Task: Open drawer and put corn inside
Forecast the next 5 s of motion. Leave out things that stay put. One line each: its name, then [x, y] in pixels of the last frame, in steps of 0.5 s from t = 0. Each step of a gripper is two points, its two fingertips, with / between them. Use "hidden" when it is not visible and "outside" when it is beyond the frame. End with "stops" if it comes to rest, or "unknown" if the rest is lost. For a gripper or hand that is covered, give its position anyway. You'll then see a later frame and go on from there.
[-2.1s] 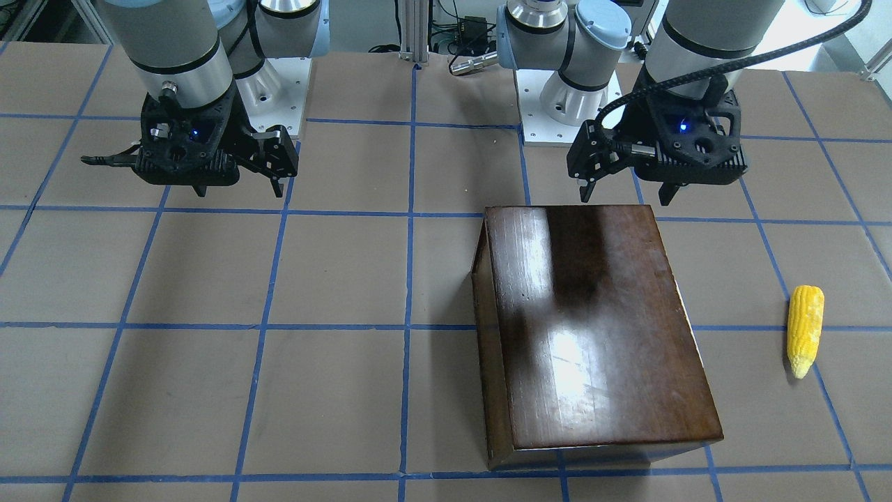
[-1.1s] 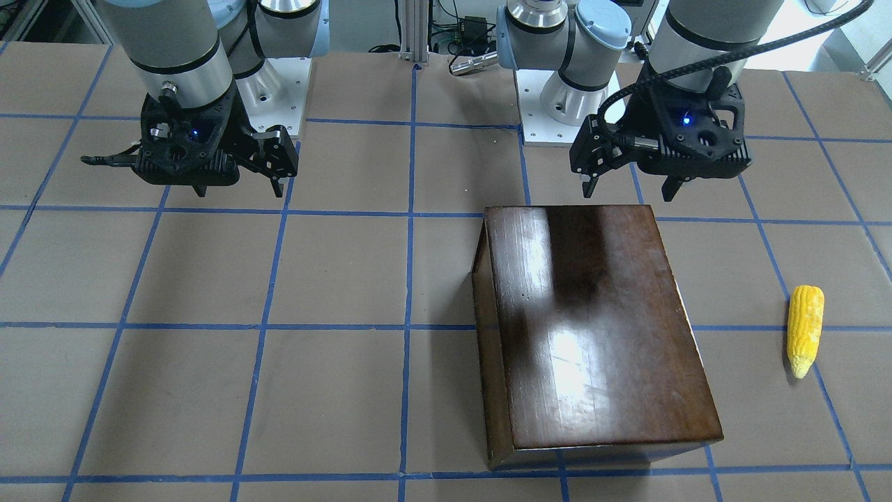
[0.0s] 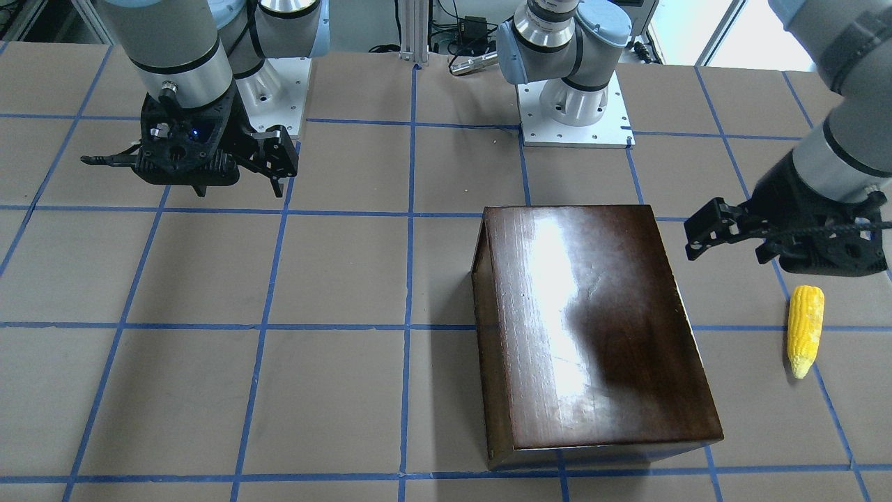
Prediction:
robot's left gripper: [752, 257]/[687, 254] [779, 292]/[719, 286] [777, 306]/[720, 297] [760, 315]/[708, 303] [748, 315]/[702, 303] [733, 317]/[689, 309] [730, 320]/[686, 312] [722, 322]/[679, 314] stops

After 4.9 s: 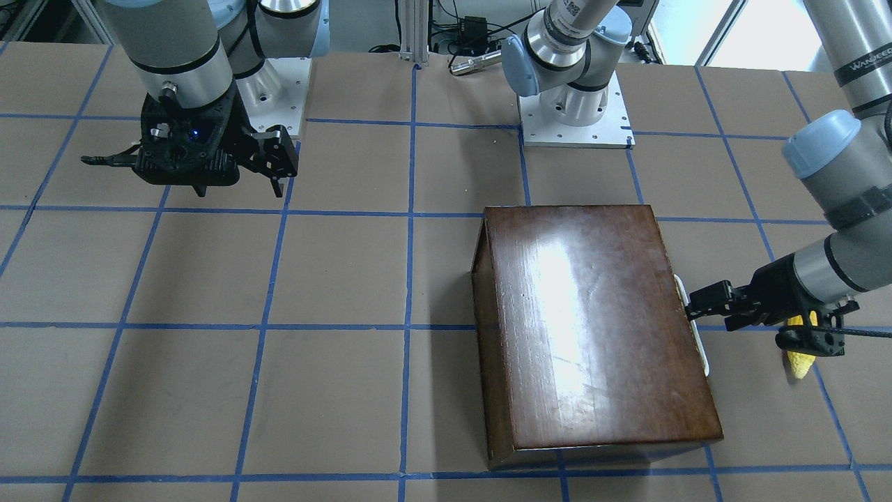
wooden drawer with white handle: [690, 323] [693, 323] [698, 323] [704, 323] [711, 323] [718, 323] [724, 323] stops
robot's left gripper: [722, 325]/[680, 317] [730, 326]/[688, 318] [737, 325]/[696, 318] [751, 323]/[710, 317] [764, 318]/[724, 315] [776, 314]/[737, 312] [787, 313]/[750, 311] [801, 310]/[761, 310] [825, 303]/[781, 301] [850, 295]/[799, 280] [851, 316]/[802, 294]

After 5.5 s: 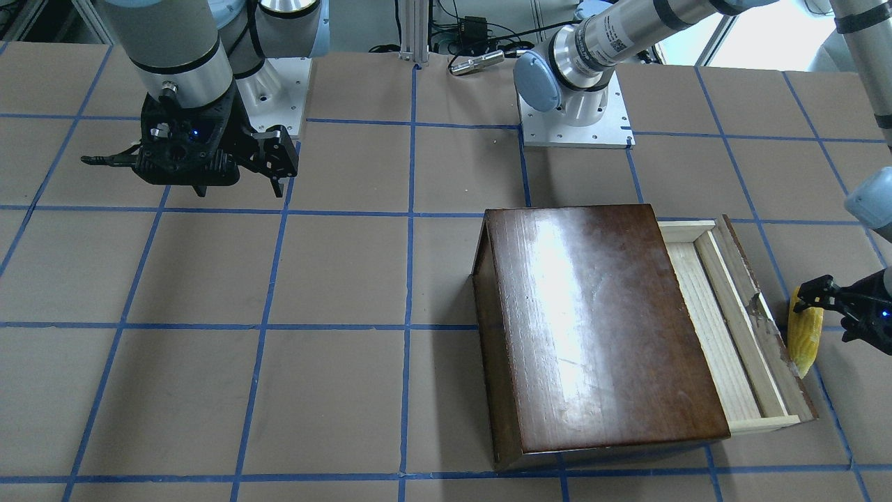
yellow corn cob: [804, 329] [805, 330] [814, 329] [839, 324] [863, 319] [867, 316] [819, 318] [770, 320] [730, 322] [718, 321] [707, 321]
robot's left gripper: [842, 336]/[797, 309] [823, 334]/[782, 308] [820, 331]/[790, 312] [821, 326]/[807, 317] [861, 315]/[845, 307] [879, 299]/[859, 294] [797, 307]/[778, 306] [735, 307]/[720, 307] [723, 303]/[708, 305] [739, 297]/[702, 301] [760, 268]/[700, 270]

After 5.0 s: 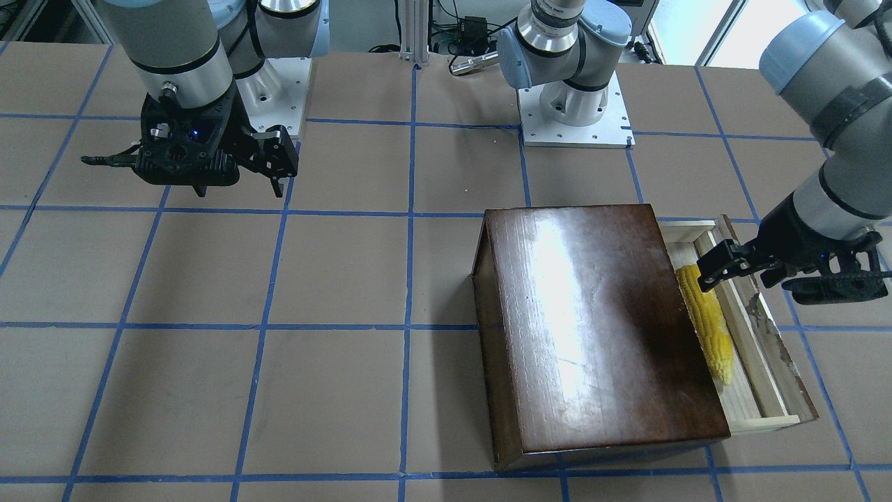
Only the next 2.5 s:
robot's left gripper: [760, 269]/[700, 271] [704, 225]/[634, 218] [643, 213]/[574, 205] [635, 202]/[566, 197] stops

